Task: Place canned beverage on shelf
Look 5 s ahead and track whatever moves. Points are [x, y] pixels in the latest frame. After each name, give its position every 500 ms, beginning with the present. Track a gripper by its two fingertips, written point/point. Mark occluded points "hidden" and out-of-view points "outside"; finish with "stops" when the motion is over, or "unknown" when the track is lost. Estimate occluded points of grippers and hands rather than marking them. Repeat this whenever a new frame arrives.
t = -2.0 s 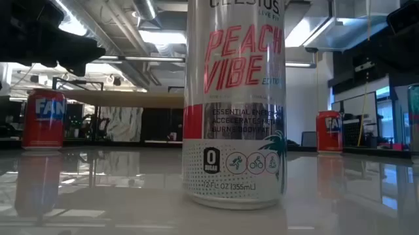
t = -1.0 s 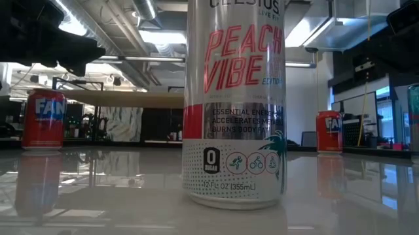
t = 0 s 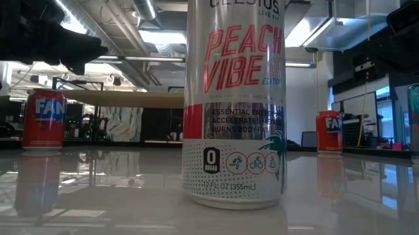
robot's left gripper: [108, 47]/[102, 41] [104, 11]/[100, 3] [110, 1]/[110, 0] outside [183, 10]/outside [216, 33]/[221, 16] [224, 74]/[229, 65] [220, 85]/[224, 75] [214, 98]/[217, 91] [213, 103]/[216, 97] [214, 102]/[217, 95]
robot's right gripper: [367, 42]/[366, 42] [357, 29]/[357, 30] [347, 29]/[346, 30] [348, 24]/[347, 25] [346, 24]/[340, 29] [353, 18]/[332, 37] [354, 20]/[332, 41] [354, 21]/[332, 42] [354, 23]/[332, 44] stops

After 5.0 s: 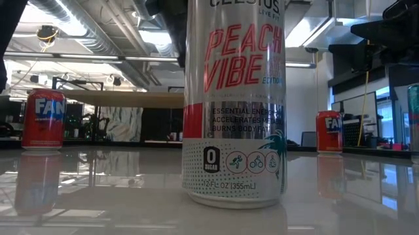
robot's left gripper: [214, 102]/[217, 95] [216, 101]/[220, 94] [212, 119]/[216, 115] [210, 110]/[213, 107] [212, 61]/[214, 54] [204, 43]/[206, 39] [194, 55]/[198, 53] [193, 76]/[198, 72] [196, 81]/[200, 77] [198, 80]/[204, 76] [198, 80]/[204, 76]
robot's right gripper: [354, 24]/[332, 45] [354, 24]/[332, 44] [354, 25]/[332, 45] [353, 27]/[331, 47] [353, 28]/[331, 48] [354, 27]/[331, 47] [354, 29]/[331, 49] [354, 32]/[331, 51] stops

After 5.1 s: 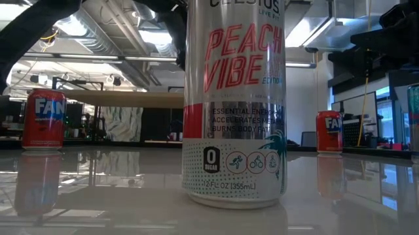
robot's left gripper: [197, 80]/[203, 77] [203, 47]/[211, 42] [198, 30]/[202, 14] [165, 20]/outside [89, 4]/outside [25, 7]/outside outside outside outside outside outside
robot's right gripper: [353, 35]/[331, 54] [352, 36]/[331, 54] [351, 36]/[330, 55] [351, 40]/[330, 58] [351, 31]/[330, 50] [352, 22]/[331, 47] stops

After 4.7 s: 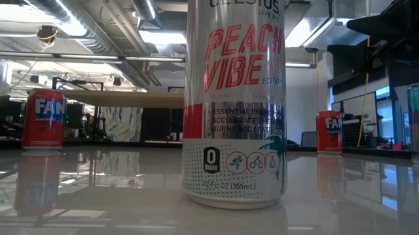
pink and white Spindrift can: hidden hidden hidden [27, 18] [85, 25] [142, 31] [199, 38] [188, 64] [177, 91] [168, 107] [167, 115]
robot's left gripper: outside outside outside outside [137, 11]/outside [161, 32]/[162, 23] [186, 50]/[187, 46] [173, 61]/[169, 53] [160, 95]/[155, 88] [163, 109]/[156, 102] [170, 110]/[161, 101]
robot's right gripper: [350, 19]/[330, 44] [350, 19]/[330, 44] [347, 21]/[329, 46] [347, 19]/[330, 45] [346, 25]/[329, 51] [341, 33]/[328, 57] [337, 38]/[327, 58] [335, 32]/[327, 47] [315, 43]/[313, 56] [303, 49]/[301, 61] [295, 54]/[295, 64]

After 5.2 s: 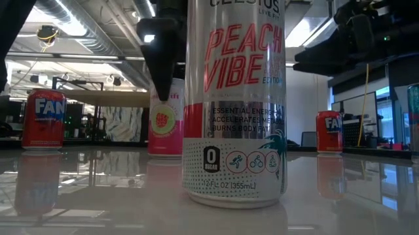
robot's left gripper: [172, 110]/[163, 99] [173, 92]/[165, 80] [151, 82]/[140, 70] [149, 120]/[136, 119] [157, 115]/[146, 113] [158, 112]/[146, 109] stops
robot's right gripper: [295, 54]/[294, 64] [296, 54]/[295, 65] [295, 43]/[293, 59] [241, 34]/[246, 48] [187, 42]/[197, 53] [162, 70]/[176, 80] [157, 69]/[171, 81] [155, 89]/[170, 97] [157, 92]/[173, 99] [153, 102]/[169, 108] [159, 92]/[170, 96]

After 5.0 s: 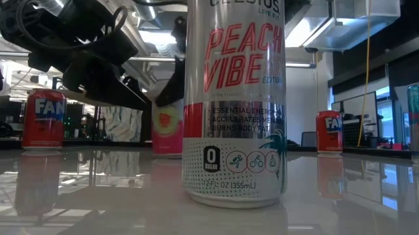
pink and white Spindrift can: [172, 117] [191, 35] [200, 38] [200, 54] [199, 61] hidden hidden hidden hidden hidden hidden
robot's left gripper: [158, 111]/[145, 107] [158, 112]/[145, 108] [156, 114]/[143, 109] [155, 112]/[139, 107] [155, 112]/[139, 106] [155, 112]/[139, 106] [155, 112]/[139, 106] [155, 111]/[140, 106] [160, 104]/[148, 98] [162, 100]/[151, 94] [165, 94]/[157, 90]
robot's right gripper: [159, 92]/[170, 96] [186, 19]/[194, 27] [192, 25]/[199, 33] [190, 51]/[198, 57] [188, 57]/[196, 63] [187, 57]/[197, 62] [188, 53]/[198, 58] [212, 24]/[220, 32] [240, 54]/[245, 58] [254, 93]/[262, 94] [246, 100]/[253, 103]

